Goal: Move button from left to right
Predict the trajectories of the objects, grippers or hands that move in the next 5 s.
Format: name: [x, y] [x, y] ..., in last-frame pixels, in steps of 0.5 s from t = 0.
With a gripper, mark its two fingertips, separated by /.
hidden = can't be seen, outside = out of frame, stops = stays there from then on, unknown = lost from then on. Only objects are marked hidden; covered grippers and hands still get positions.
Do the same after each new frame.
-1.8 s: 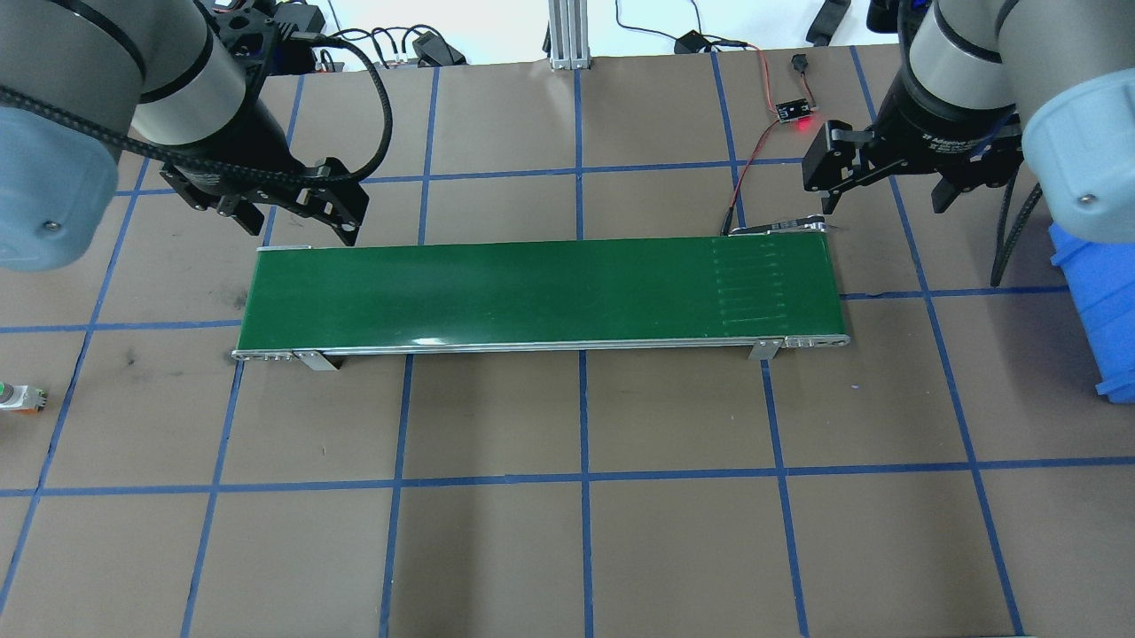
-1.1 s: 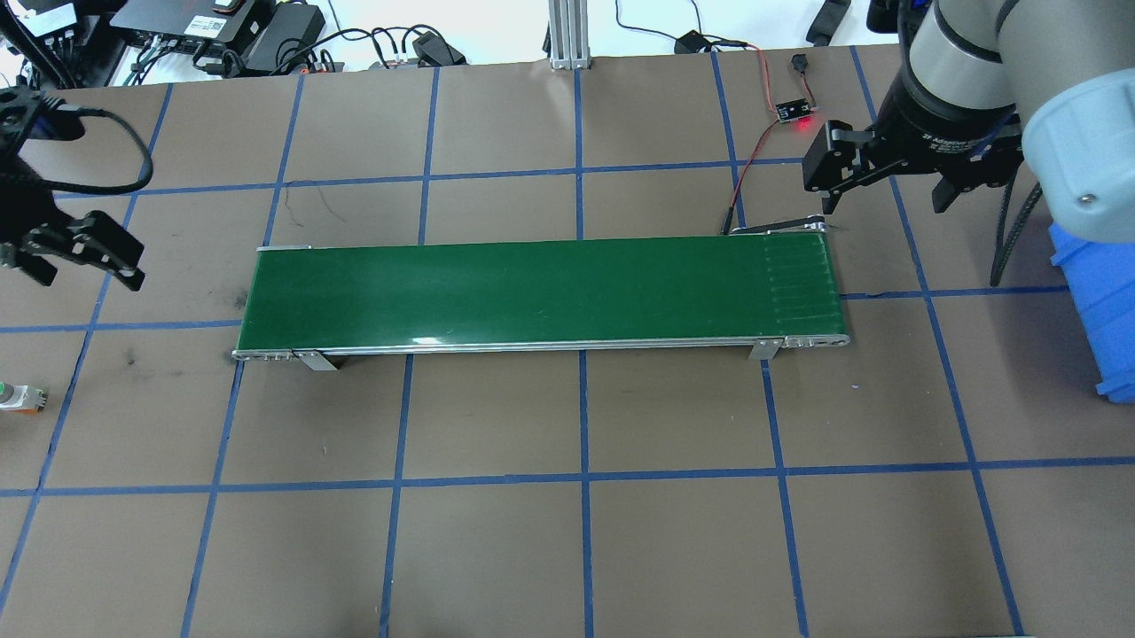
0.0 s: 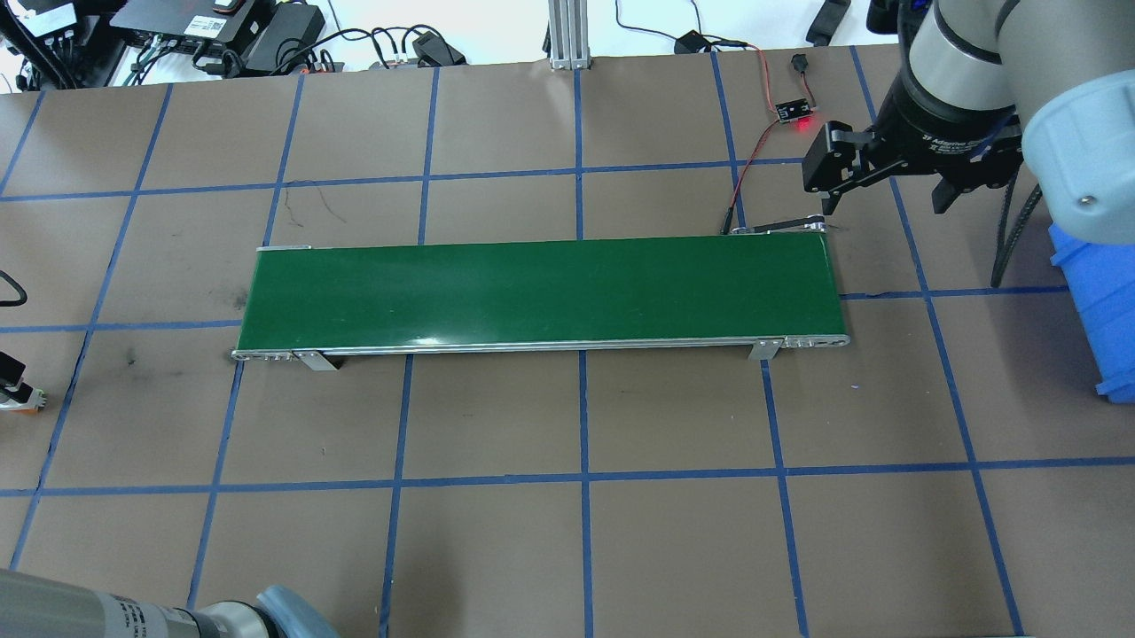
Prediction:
green-capped push button: [20, 397] [20, 397] [20, 397] [20, 397] [20, 397] [20, 397] [9, 379] [84, 328] [213, 270] [260, 277] [266, 281]
left gripper: [0, 390]/[28, 399] [0, 394]/[34, 402] [0, 399]/[41, 408] [0, 401]/[43, 408] [0, 401]/[46, 408] [3, 401]/[45, 408] [2, 384]/[33, 390] [74, 332]/[110, 338] [192, 272]/[241, 279] [240, 280]/[283, 282] [246, 283]/[289, 287]

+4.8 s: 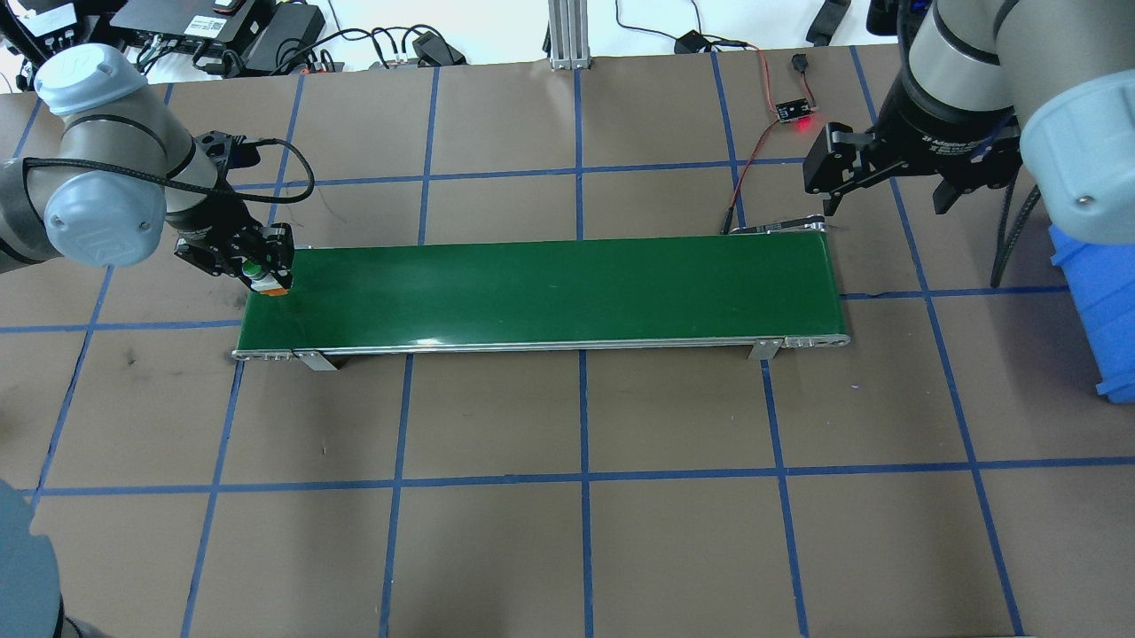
green-capped push button: [264, 280] [270, 284] [311, 282] [343, 280] [372, 280] [431, 278] [466, 278] [508, 276] [552, 274] [588, 273] [624, 273]
left gripper: [245, 282]/[287, 285] [249, 285]/[293, 289] [269, 282]/[345, 271] [312, 273]/[396, 262] [318, 268]/[401, 259] [324, 270]/[409, 260] [324, 260]/[408, 253] [321, 244]/[406, 238] [317, 228]/[403, 224] stops
right gripper: [826, 213]/[938, 211] [826, 213]/[938, 211] [826, 213]/[938, 211] [826, 213]/[938, 211] [818, 218]/[927, 214] [771, 216]/[857, 215] [746, 217]/[829, 219] [738, 216]/[819, 220] [723, 218]/[802, 226] [695, 218]/[772, 233] [655, 221]/[729, 243]

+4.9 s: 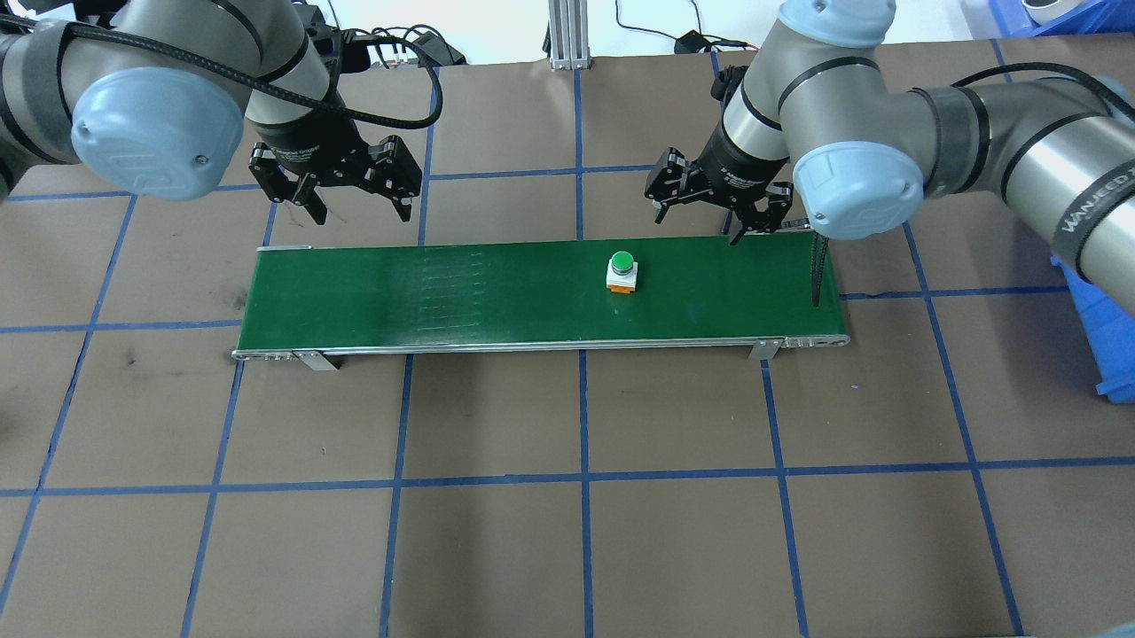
green-capped push button: [621, 273] [648, 271] [700, 269] [730, 262] [788, 233] [952, 186] hidden hidden hidden hidden hidden
right gripper: [658, 222]/[732, 243] [635, 219]/[708, 241] [664, 255]/[733, 266] [703, 252]/[757, 257] [766, 229]/[812, 227] [928, 191]/[974, 175] outside outside outside outside outside

